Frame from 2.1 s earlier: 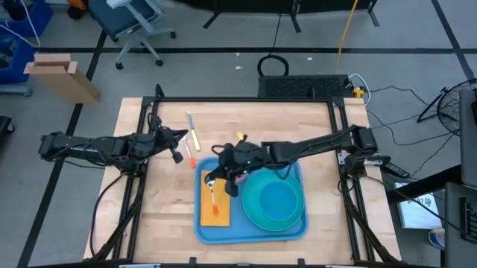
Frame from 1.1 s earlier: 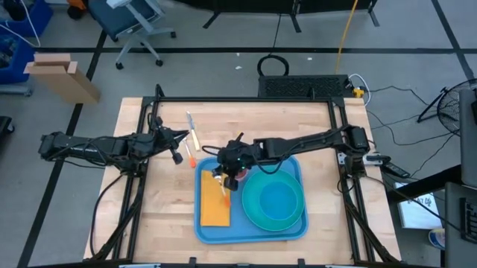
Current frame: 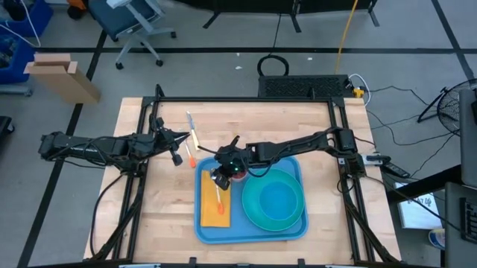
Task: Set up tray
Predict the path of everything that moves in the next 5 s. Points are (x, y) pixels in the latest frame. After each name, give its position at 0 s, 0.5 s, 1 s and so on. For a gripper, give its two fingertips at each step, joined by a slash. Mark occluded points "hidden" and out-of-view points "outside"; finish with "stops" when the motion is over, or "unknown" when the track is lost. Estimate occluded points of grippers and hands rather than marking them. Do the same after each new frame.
robot's right gripper: (216, 172)/(216, 172) (217, 173)/(217, 173) (217, 177)/(217, 177) (221, 175)/(221, 175) (222, 173)/(222, 173) (219, 174)/(219, 174) (219, 174)/(219, 174) (217, 180)/(217, 180) (213, 184)/(213, 184) (212, 184)/(212, 184) (212, 176)/(212, 175)

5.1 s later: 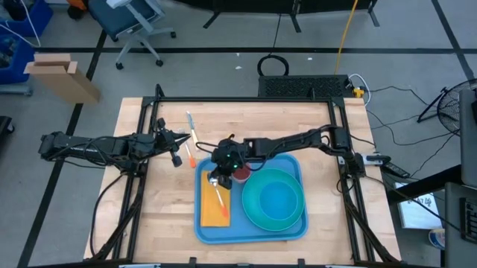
spoon with orange handle: (219, 197) (219, 193) (223, 192) (225, 190) (222, 187) (220, 184) (217, 183) (215, 188) stops
robot's right gripper: (212, 175)/(212, 174) (213, 171)/(213, 170) (216, 170)/(216, 170) (217, 167)/(217, 167) (208, 170)/(208, 170) (208, 169)/(208, 168) (208, 163)/(208, 163) (209, 168)/(209, 168) (210, 166)/(210, 166) (209, 165)/(209, 165) (213, 167)/(213, 167)

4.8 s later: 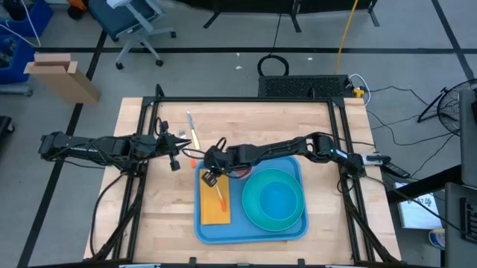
robot's left gripper: (192, 140)/(192, 142) (192, 140)/(192, 142) (192, 143)/(193, 144) (193, 144)/(194, 145) (202, 146)/(203, 147) (211, 151)/(211, 152) (211, 156)/(211, 158) (207, 164)/(208, 168) (210, 163)/(212, 173) stops
robot's right gripper: (212, 168)/(212, 168) (211, 166)/(214, 164) (208, 154)/(210, 148) (243, 136)/(244, 135) (267, 140)/(267, 140) (268, 155)/(268, 155) (264, 156)/(264, 156) (266, 149)/(266, 149) stops

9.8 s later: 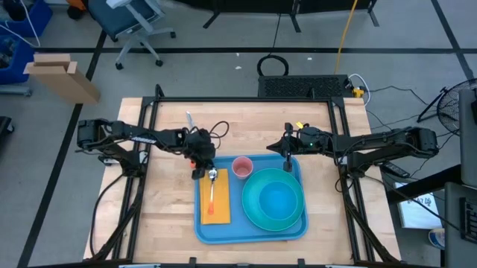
spoon with orange handle: (212, 191) (212, 191) (212, 192) (216, 193) (219, 194) (220, 194) (222, 195) stops
robot's left gripper: (214, 165)/(213, 169) (215, 166)/(214, 170) (215, 168)/(215, 169) (221, 168)/(221, 168) (222, 168)/(222, 168) (221, 167)/(221, 167) (221, 170)/(221, 170) (223, 171)/(223, 171) stops

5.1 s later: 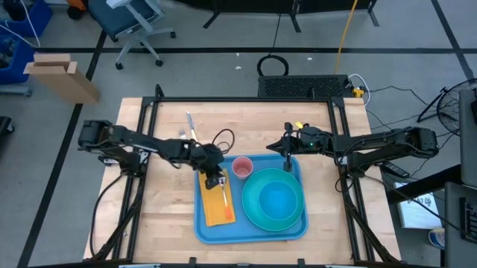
robot's left gripper: (223, 171)/(224, 176) (218, 201)/(218, 202) (216, 209)/(216, 209) (211, 209)/(211, 209) (212, 210)/(212, 211) (217, 203)/(217, 203) (213, 173)/(213, 173) (214, 167)/(214, 168) (217, 166)/(217, 166) (223, 168)/(223, 169) (224, 169)/(224, 170)
robot's right gripper: (266, 147)/(266, 147) (266, 147)/(266, 147) (265, 146)/(265, 146) (266, 146)/(266, 146) (266, 146)/(266, 146) (266, 147)/(266, 147) (266, 150)/(266, 150) (259, 153)/(259, 153) (254, 160)/(254, 160) (251, 158)/(251, 158) (249, 166)/(249, 166)

